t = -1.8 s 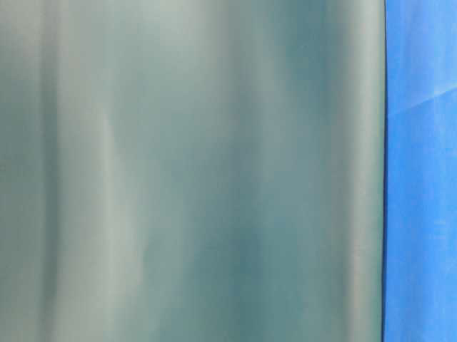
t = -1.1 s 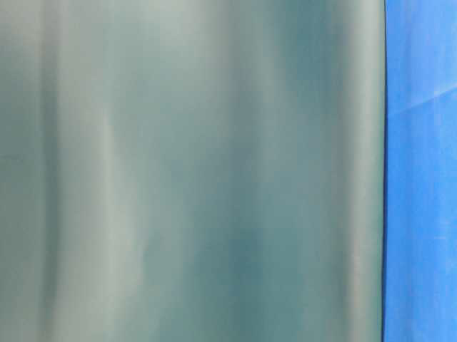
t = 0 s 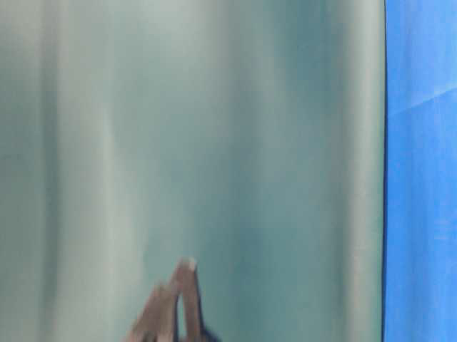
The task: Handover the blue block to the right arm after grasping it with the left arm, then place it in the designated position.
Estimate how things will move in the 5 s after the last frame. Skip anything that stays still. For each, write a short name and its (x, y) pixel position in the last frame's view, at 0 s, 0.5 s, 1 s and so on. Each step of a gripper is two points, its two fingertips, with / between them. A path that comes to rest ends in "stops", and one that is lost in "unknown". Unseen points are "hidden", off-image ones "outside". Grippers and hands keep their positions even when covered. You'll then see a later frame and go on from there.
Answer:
left gripper: (162, 286)/(188, 261) (174, 110)/(194, 118) (193, 51)/(210, 71) (301, 55)/(301, 62) (364, 69)/(359, 73) (367, 74)/(362, 77) (369, 75)/(364, 78) outside outside outside outside

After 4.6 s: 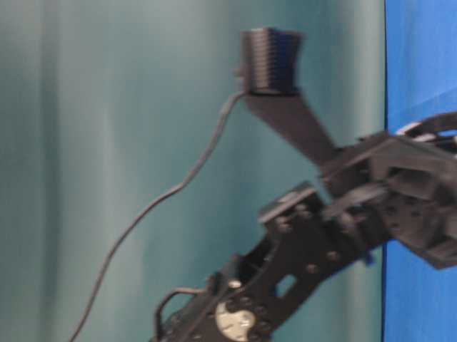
blue block: hidden hidden hidden (423, 107) (322, 121) (231, 133) (214, 135) (212, 134) (195, 142) (127, 206) (118, 255)
left gripper: outside outside outside outside (288, 125)/(280, 135) (261, 126)/(258, 136) (243, 127)/(244, 137) (241, 125)/(243, 136) (221, 132)/(226, 141) (142, 194)/(159, 188) (127, 245)/(146, 229)

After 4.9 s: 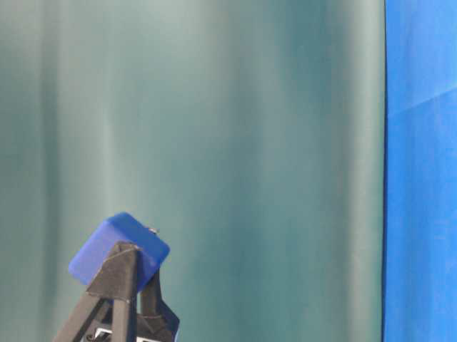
right gripper: outside outside outside outside outside outside outside outside (86, 56)/(179, 32) (83, 148)/(174, 124) (78, 260)/(170, 237)

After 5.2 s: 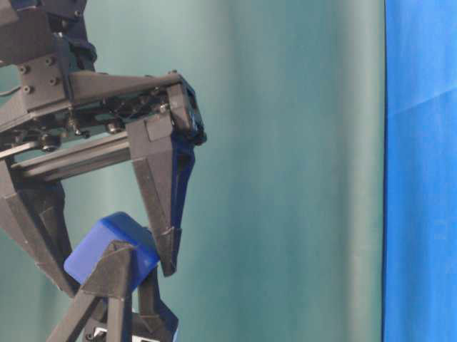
blue block: (114, 254) (115, 253) (116, 252) (111, 207) (105, 154) (97, 104) (91, 86) (98, 81) (104, 78) (107, 77) (112, 75)
left gripper: (124, 243)/(144, 229) (126, 242)/(145, 228) (127, 241)/(146, 227) (119, 244)/(142, 228) (109, 248)/(137, 230) (101, 252)/(134, 231) stops
right gripper: (76, 296)/(169, 274) (82, 293)/(171, 273) (86, 291)/(172, 272) (85, 247)/(167, 226) (85, 195)/(161, 172) (83, 146)/(153, 121) (85, 127)/(134, 100) (114, 114)/(122, 93) (130, 108)/(121, 91) (132, 107)/(124, 89) (138, 105)/(130, 88)

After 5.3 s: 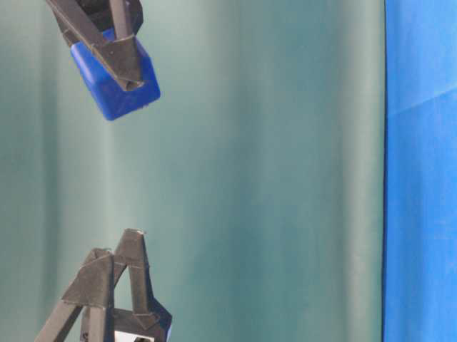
blue block: (115, 74) (157, 62) (198, 50) (223, 43) (223, 43) (258, 44) (283, 46) hidden hidden hidden hidden
right gripper: (141, 104)/(133, 87) (175, 90)/(180, 70) (210, 77)/(226, 53) (231, 68)/(254, 43) (231, 68)/(254, 43) (267, 69)/(293, 43) (293, 70)/(321, 43) outside outside outside outside

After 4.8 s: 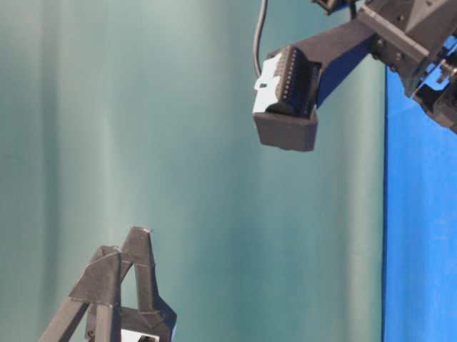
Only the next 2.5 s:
right gripper: outside outside outside (276, 100)/(289, 76) (207, 77)/(212, 55) (171, 63)/(169, 39)

